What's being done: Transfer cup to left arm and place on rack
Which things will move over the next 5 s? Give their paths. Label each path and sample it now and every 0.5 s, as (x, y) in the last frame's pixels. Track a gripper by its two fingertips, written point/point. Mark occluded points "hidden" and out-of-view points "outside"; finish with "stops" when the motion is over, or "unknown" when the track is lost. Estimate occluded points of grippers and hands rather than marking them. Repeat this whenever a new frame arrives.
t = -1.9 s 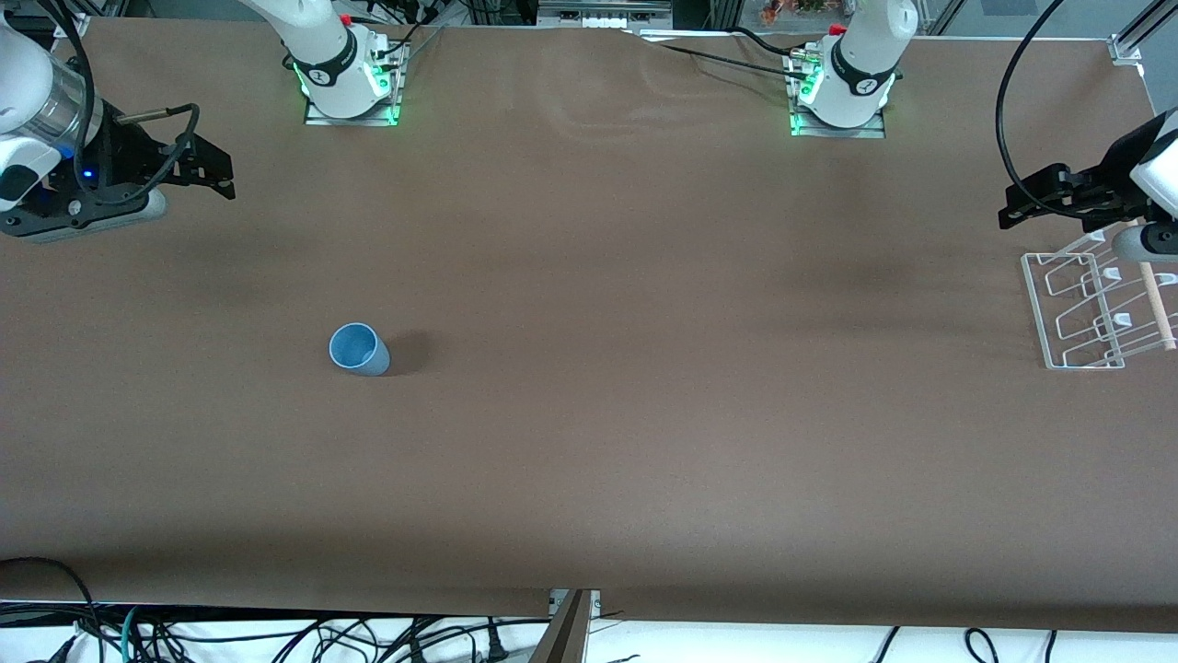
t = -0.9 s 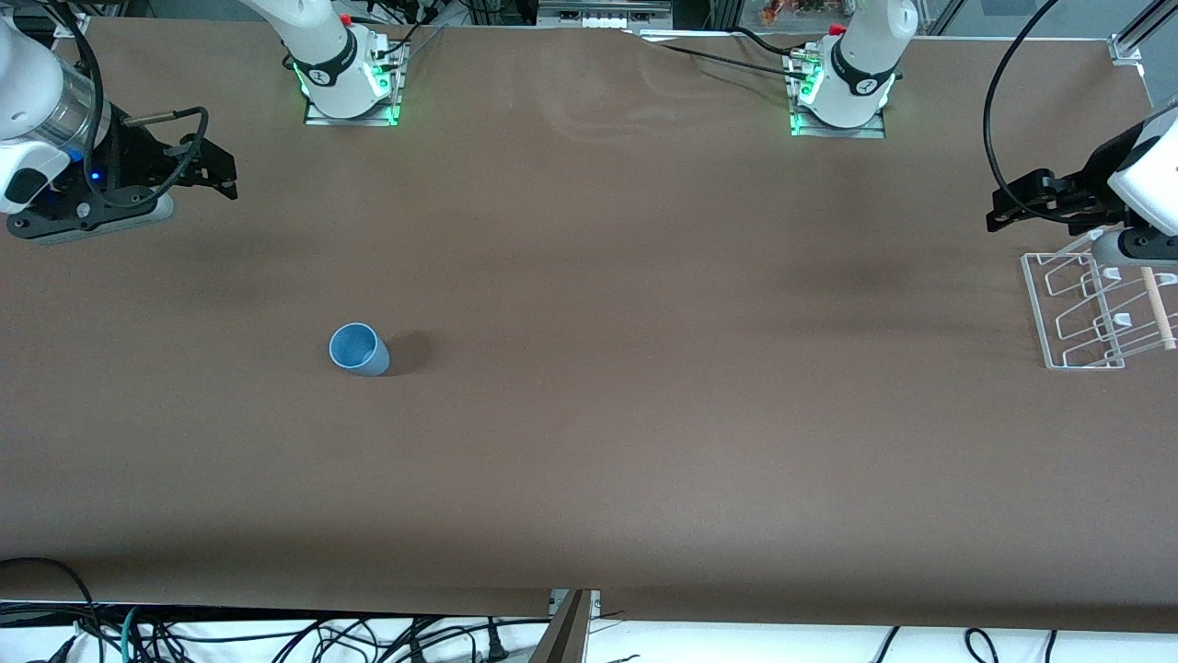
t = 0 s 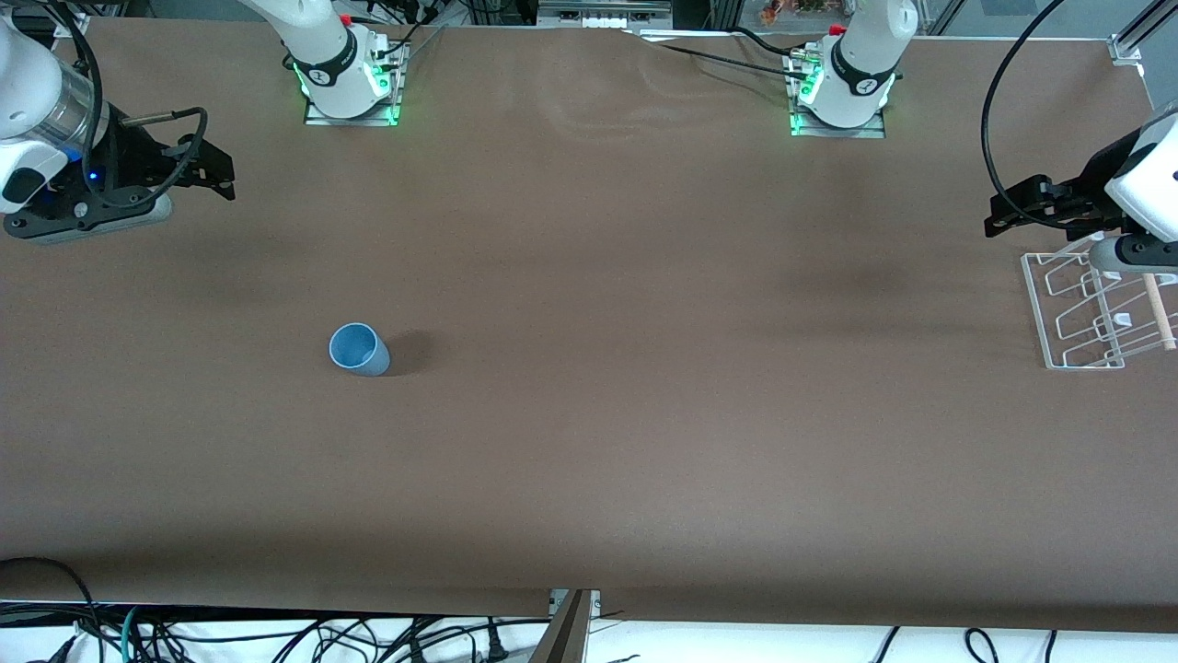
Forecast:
blue plastic cup: (359, 350) (359, 350) (359, 350) (359, 350) (359, 350) (359, 350) (359, 350) (359, 350) (359, 350) (370, 340) (383, 327)
robot's right gripper: (154, 209)/(229, 194) (153, 210)/(227, 195) (150, 217)/(225, 203) (144, 229)/(220, 216) (176, 271)/(246, 260) (250, 336)/(308, 327) (296, 344)/(348, 334) (305, 353)/(355, 343) (318, 354)/(352, 348) (331, 351)/(342, 350) (338, 339)/(341, 339)

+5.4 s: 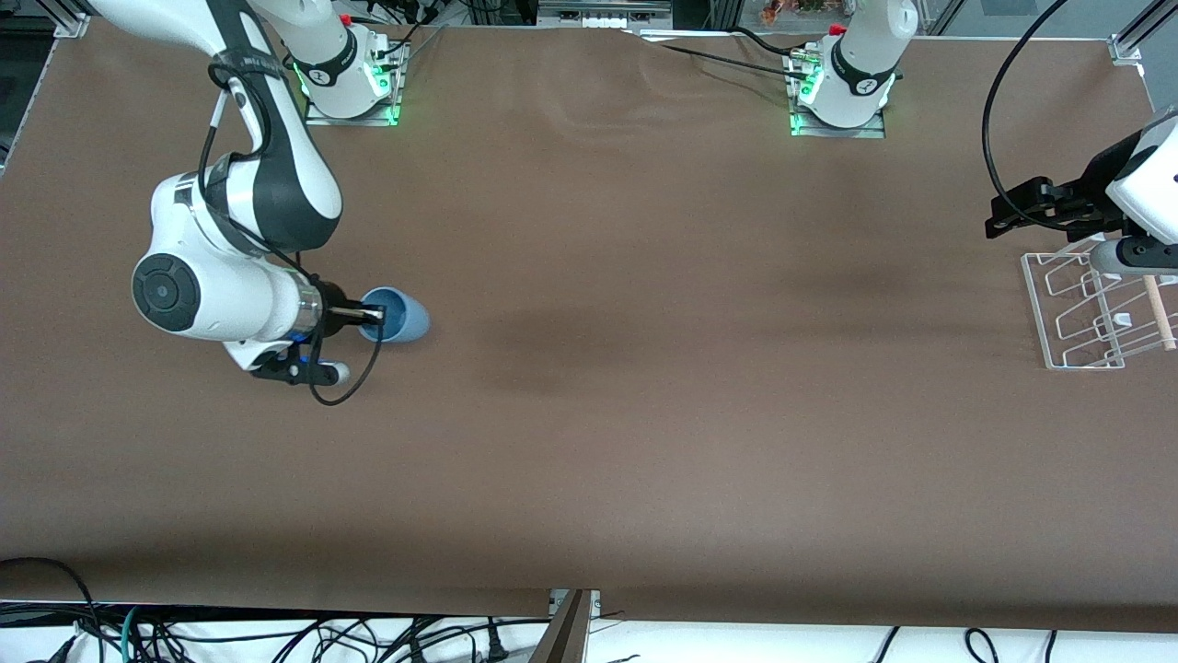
blue plastic cup: (394, 317) (513, 275) (623, 247) (699, 228) (713, 227) (710, 230) stops
robot's left gripper: (990, 230)/(1065, 233) (990, 230)/(1065, 233) (960, 235)/(1031, 241) (882, 217)/(934, 259) (849, 207)/(876, 277) (800, 230)/(815, 301) (763, 228)/(772, 298) (759, 207)/(766, 275) (749, 205)/(756, 273) (733, 214)/(741, 277) (731, 222)/(738, 269)
robot's right gripper: (372, 315)/(375, 316) (498, 262)/(501, 263) (625, 221)/(627, 224) (698, 202)/(699, 205) (702, 208)/(703, 210) stops

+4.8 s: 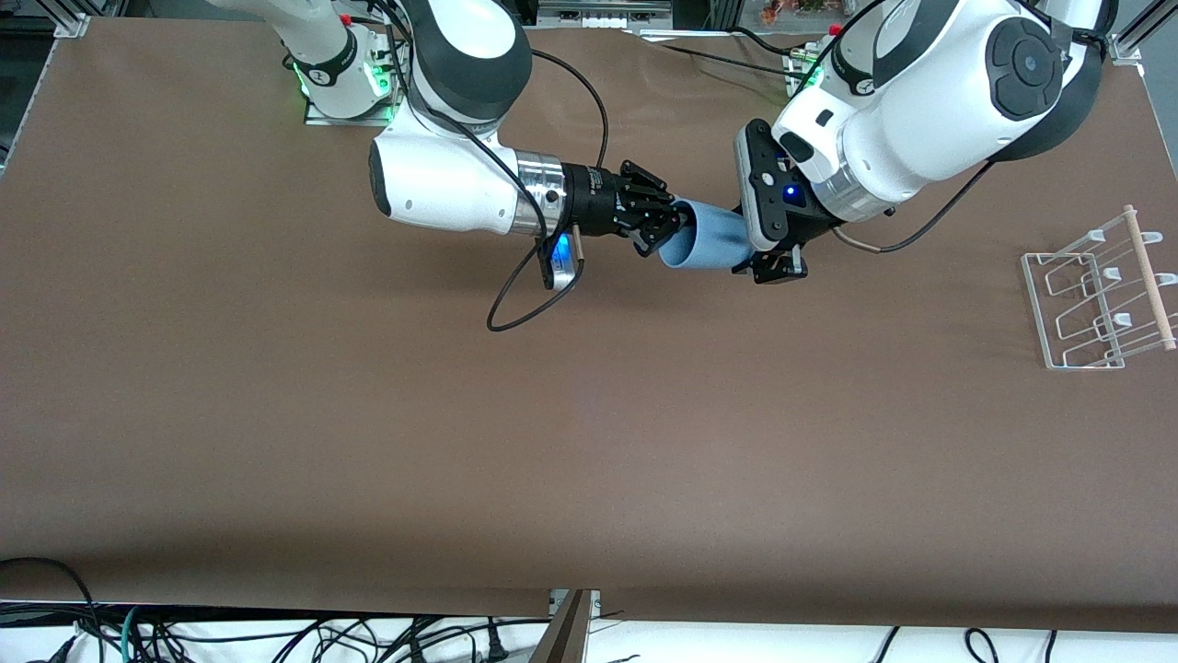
blue plastic cup: (709, 236) (709, 238) (725, 243) (871, 263) (959, 274) hidden hidden hidden (1171, 214) stops
robot's left gripper: (731, 222)/(738, 269) (731, 222)/(739, 269) (749, 226)/(758, 272) (892, 241)/(904, 287) (1059, 242)/(1079, 286) outside outside outside outside outside/(1176, 241) outside
robot's right gripper: (700, 213)/(701, 216) (699, 210)/(702, 219) (665, 205)/(682, 254) (555, 196)/(575, 253) (428, 143)/(455, 190) (327, 113)/(373, 135) (186, 167)/(248, 166) (168, 232)/(237, 223) (166, 238)/(237, 230) (165, 236)/(238, 231) (150, 239)/(226, 233)

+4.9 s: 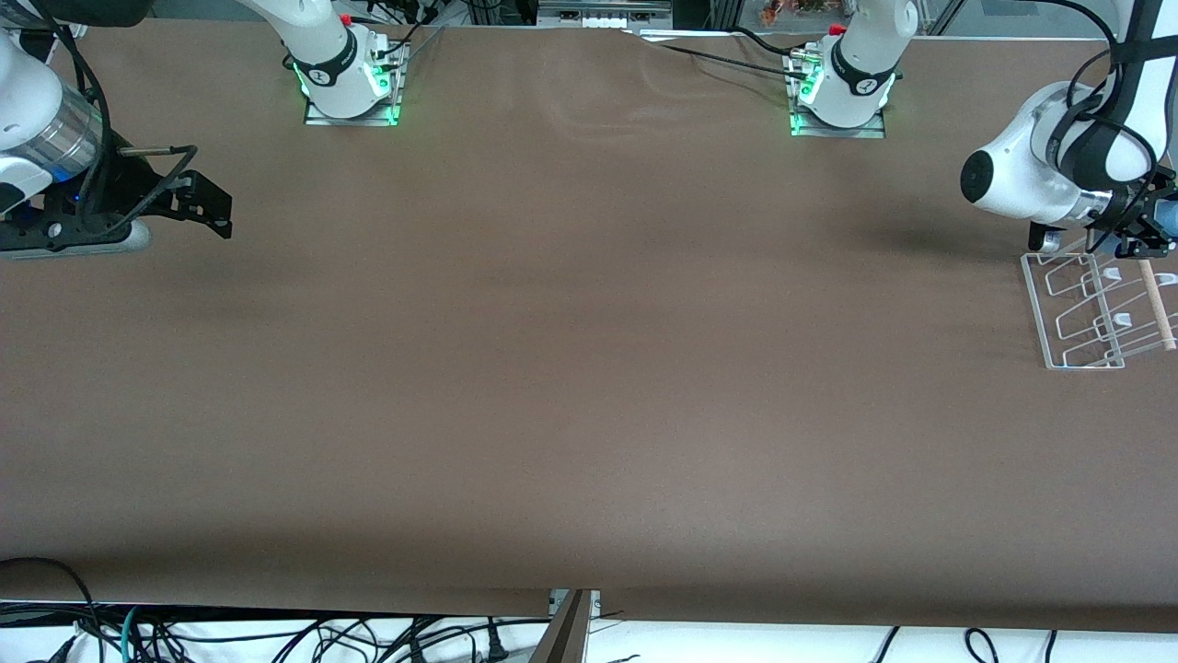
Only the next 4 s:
blue plastic cup: (1171, 217) (1160, 217) (1098, 239) (1064, 250) stops
robot's left gripper: outside outside/(1175, 240) (1166, 203)/(1161, 246) (1170, 194)/(1170, 248) outside (1149, 197)/outside (1067, 209)/(1147, 230) (1007, 202)/(1081, 214) (998, 203)/(1070, 209)

